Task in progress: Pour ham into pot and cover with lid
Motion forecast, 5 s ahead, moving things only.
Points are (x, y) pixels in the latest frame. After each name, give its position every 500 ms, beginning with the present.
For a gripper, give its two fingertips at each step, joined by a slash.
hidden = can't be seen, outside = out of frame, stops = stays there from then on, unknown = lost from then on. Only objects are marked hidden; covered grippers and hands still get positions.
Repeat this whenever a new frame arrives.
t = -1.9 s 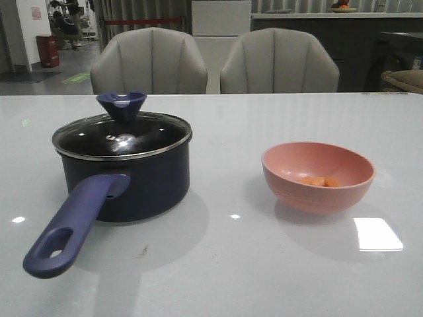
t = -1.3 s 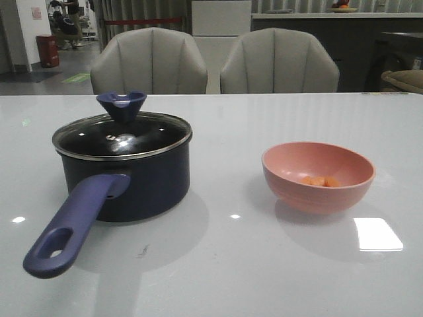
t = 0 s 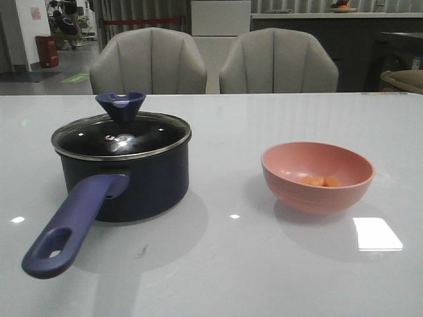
glass lid with blue knob: (122, 131) (122, 131) (122, 131) (122, 131) (122, 131) (122, 131) (119, 117) (39, 90) (5, 138) (6, 186) (7, 195)
left gripper: outside outside outside (49, 40)/(114, 36) (88, 74)/(149, 83) (93, 105)/(155, 111) (95, 100)/(153, 104) (21, 74)/(64, 76) outside outside outside

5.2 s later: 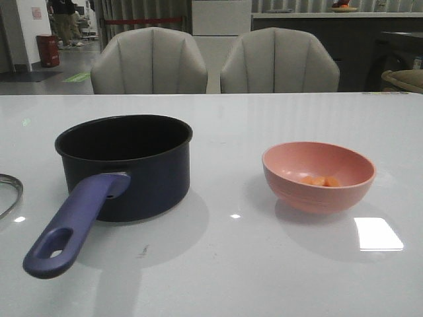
pink bowl: (319, 177) (319, 177) (319, 177) (319, 177) (319, 177) (319, 177) (319, 177) (306, 165) (257, 95) (205, 75) (152, 56)
orange ham slices: (320, 183) (320, 183) (320, 183) (320, 183) (320, 183) (320, 183) (320, 183) (315, 179) hidden hidden (137, 84)
right gripper: outside outside outside outside outside outside (345, 151)/(389, 153) (338, 166)/(357, 166) (288, 93)/(309, 92) (228, 80)/(248, 64) (168, 68)/(188, 36)

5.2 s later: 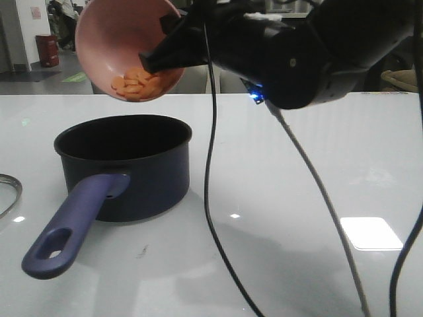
pink bowl: (130, 48) (131, 108) (114, 78) (133, 54) (223, 110) (313, 166) (313, 174) stops
orange ham slices: (137, 84) (143, 149) hidden hidden hidden hidden hidden hidden hidden hidden hidden
right gripper: (143, 63)/(163, 24) (157, 137)/(176, 129) (132, 101)/(148, 60) (144, 32)/(170, 58) (246, 98)/(267, 111) (346, 162)/(364, 163) (343, 127)/(382, 125) outside outside outside outside

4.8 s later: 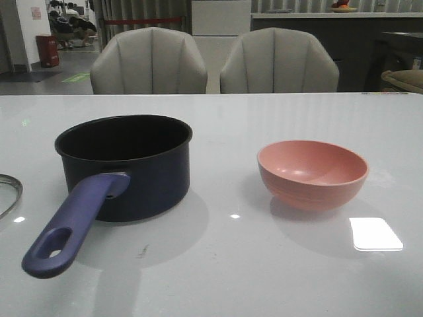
glass lid with blue knob: (7, 195) (7, 195) (7, 195) (7, 195) (8, 193) (11, 173) (28, 103) (97, 90) (118, 117) (118, 128) (123, 129)
left gripper: outside outside outside outside outside outside (11, 95)/(27, 88) (63, 76)/(117, 72) (91, 103)/(139, 103) (96, 111)/(149, 112) (101, 111)/(163, 108)

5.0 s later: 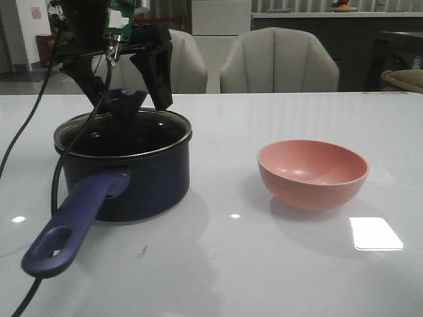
left gripper: (101, 111)/(163, 108) (106, 87)/(163, 84) outside outside outside outside outside outside outside outside outside

